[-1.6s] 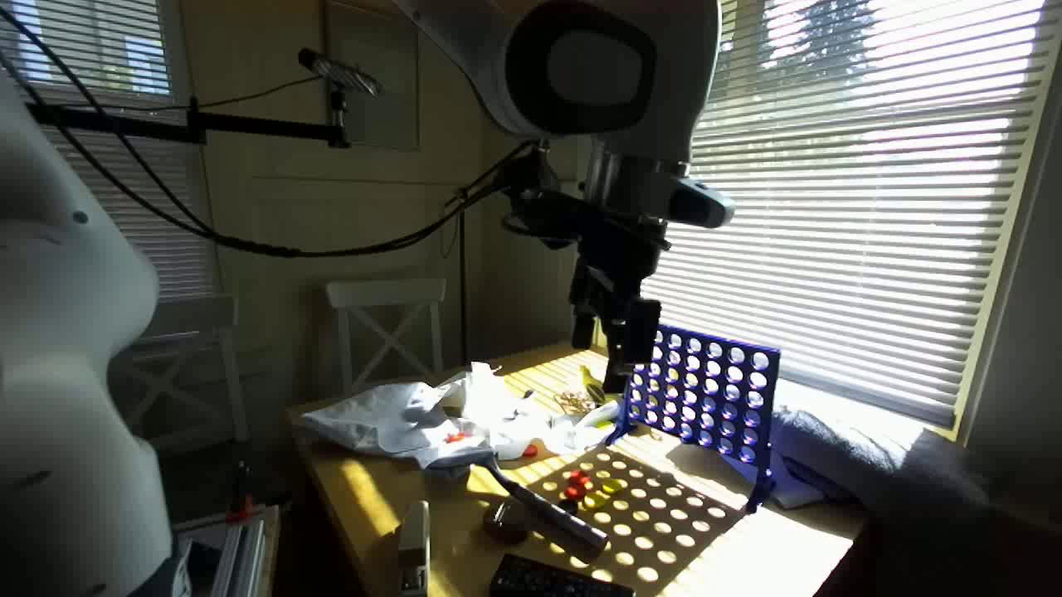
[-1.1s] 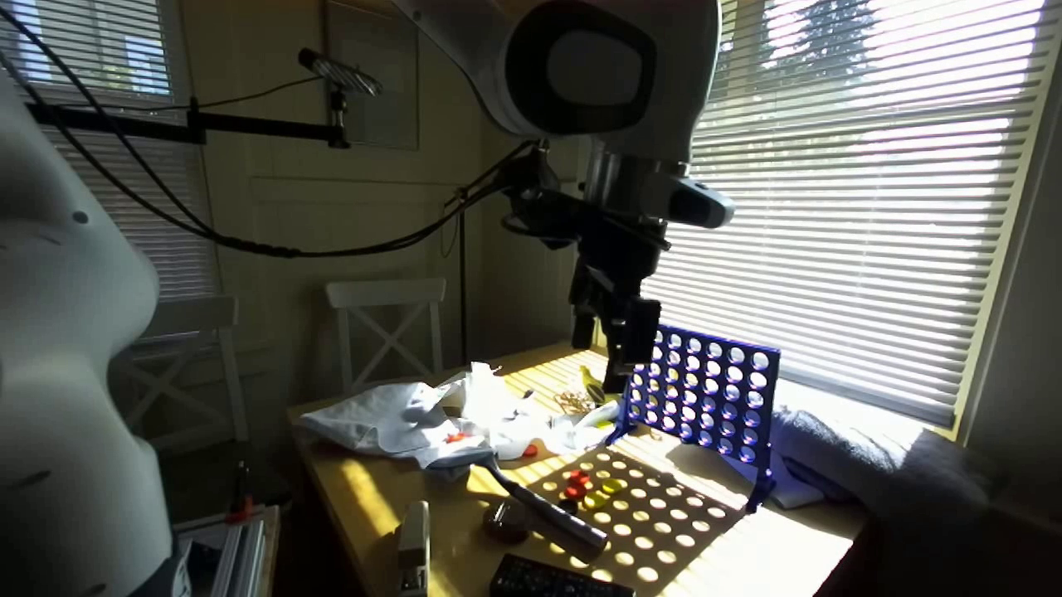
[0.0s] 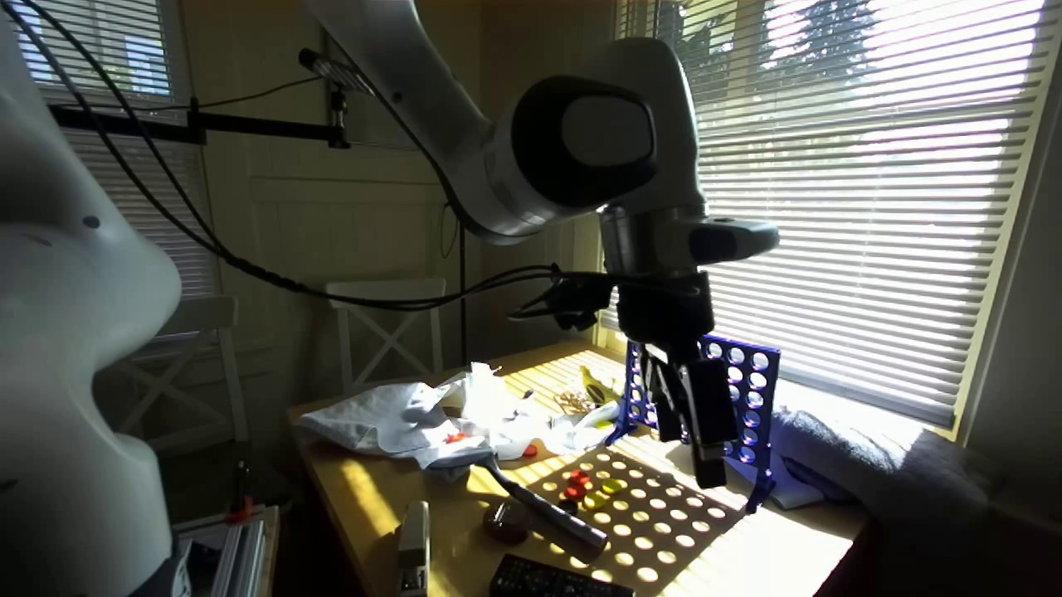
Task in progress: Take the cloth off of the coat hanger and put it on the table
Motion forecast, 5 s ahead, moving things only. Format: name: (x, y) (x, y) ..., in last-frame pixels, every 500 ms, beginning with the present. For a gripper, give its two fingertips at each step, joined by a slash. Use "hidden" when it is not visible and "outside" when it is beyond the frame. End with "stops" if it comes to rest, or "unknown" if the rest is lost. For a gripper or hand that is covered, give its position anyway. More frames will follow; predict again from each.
gripper: (712, 485)/(674, 444) (722, 522)/(689, 473) (768, 537)/(733, 491) (782, 588)/(770, 519) outside/(795, 557) outside/(806, 587) outside outside outside outside outside

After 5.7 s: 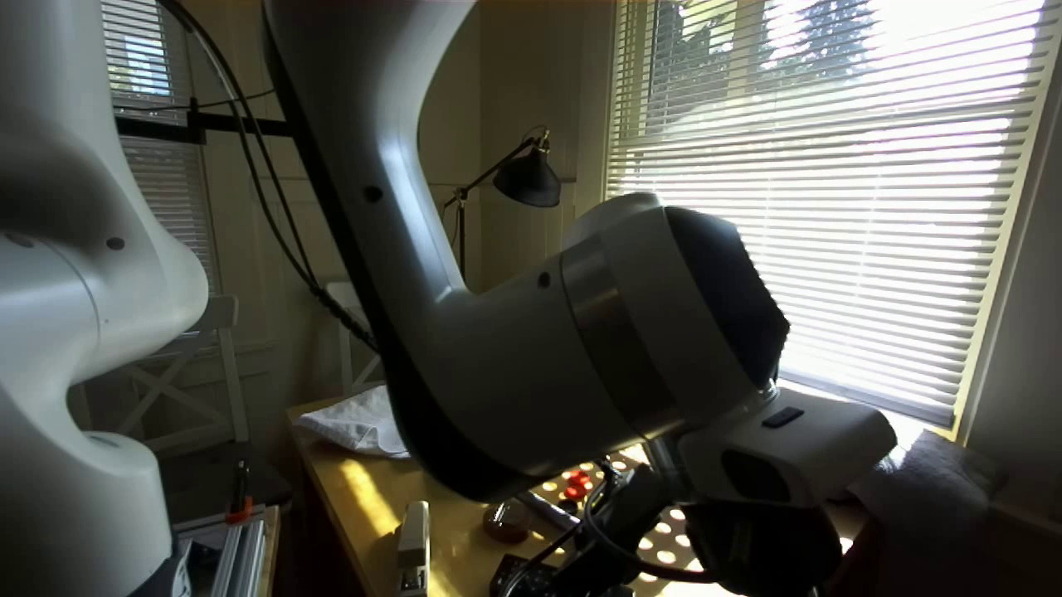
yellow striped cloth: hidden hidden hidden hidden hidden (953, 577) (956, 556) (955, 528) (915, 501) (856, 470) (798, 440)
gripper: outside outside outside outside outside outside (943, 518)/(942, 517) (945, 446)/(944, 445) (894, 380)/(893, 380) (833, 321)/(832, 321) (795, 281)/(794, 281)

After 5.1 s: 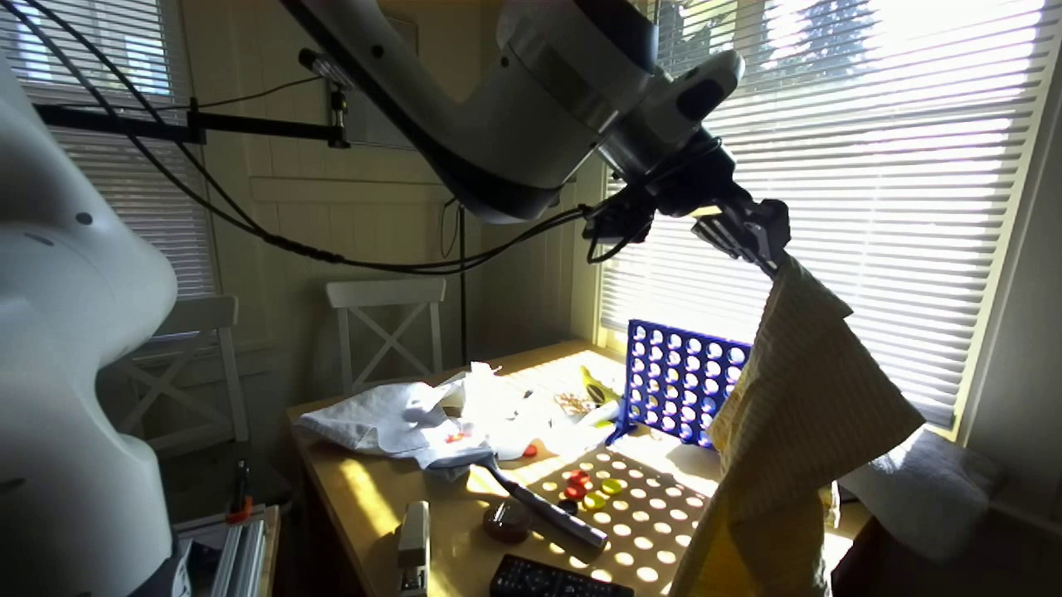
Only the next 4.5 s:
yellow striped cloth: (790, 436) (759, 448) (717, 470) (705, 479) (707, 488) (705, 498) (703, 507) stops
gripper: (789, 280)/(788, 280) (753, 299)/(752, 298) (701, 344)/(701, 343) (676, 354)/(676, 353) (705, 387)/(705, 386) (685, 408)/(684, 408) (666, 437)/(666, 436) (660, 450)/(648, 434) (664, 444)/(634, 409) (667, 408)/(630, 373)

